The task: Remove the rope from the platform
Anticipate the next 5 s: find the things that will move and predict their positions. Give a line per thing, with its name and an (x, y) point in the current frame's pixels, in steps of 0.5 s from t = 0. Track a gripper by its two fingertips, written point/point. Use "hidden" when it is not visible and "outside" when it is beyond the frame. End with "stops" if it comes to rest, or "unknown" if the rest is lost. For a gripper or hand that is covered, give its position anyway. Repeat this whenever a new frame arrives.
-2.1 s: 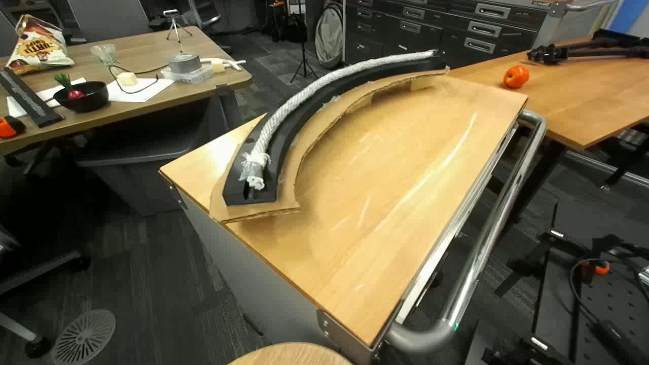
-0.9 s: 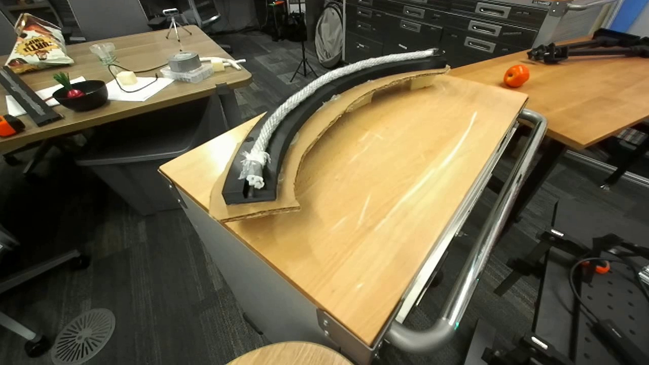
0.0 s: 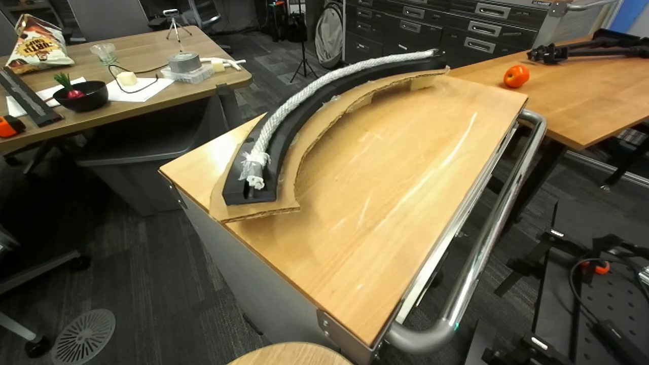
gripper: outside outside outside outside outside outside outside outside outside outside (353, 12)/(392, 13)

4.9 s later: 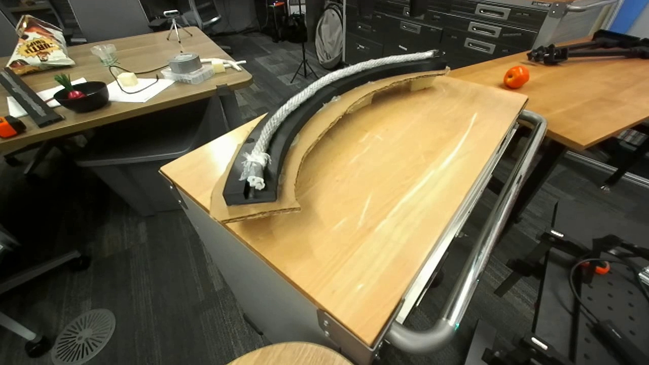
white braided rope: (309, 91) (309, 91) (309, 91) (309, 91) (309, 91) (309, 91) (309, 92) (307, 93) (307, 98) (311, 107) (315, 149)
gripper: (367, 14)/(414, 15) (351, 18)/(388, 19) (339, 10)/(385, 15) (335, 15)/(381, 19) (317, 38)/(355, 45) (308, 62)/(339, 69) (320, 79)/(339, 82) (328, 81)/(331, 82) (328, 72)/(331, 72) (351, 78)/(354, 78) (371, 133)/(374, 133)

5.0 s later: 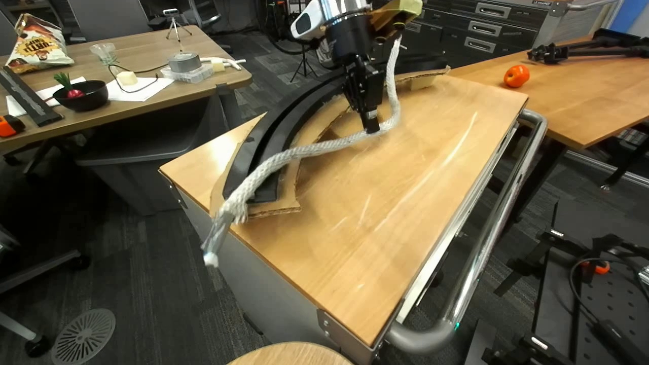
white braided rope: (315, 149) (381, 139) (387, 138) stops
gripper: (371, 133)/(374, 133) (412, 131)/(416, 134) (411, 115)/(427, 130) (418, 73)/(449, 94) (419, 84)/(450, 104) (421, 44)/(462, 60) (415, 28)/(456, 44) (395, 8)/(437, 22) (365, 20)/(399, 32) (366, 27)/(399, 37) (374, 46)/(399, 52)

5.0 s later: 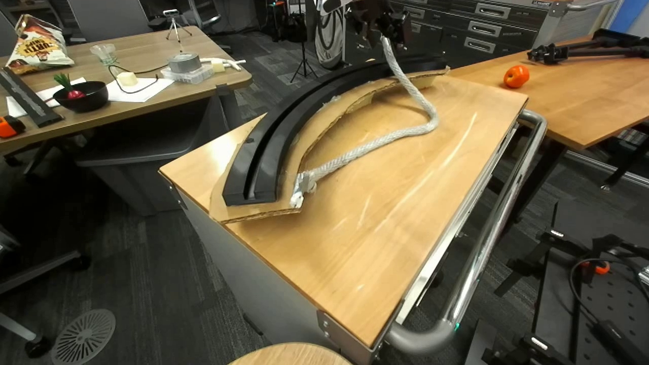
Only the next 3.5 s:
white braided rope: (387, 138) (396, 145) (405, 153) (415, 161) (428, 172) (412, 163) (396, 154) (396, 154)
gripper: (374, 46)/(399, 52) (388, 51)/(394, 52) (410, 67)/(414, 69) (462, 103)/(464, 106) (485, 121)/(485, 124) (477, 95)/(476, 98) (446, 71)/(440, 81) (417, 51)/(414, 77)

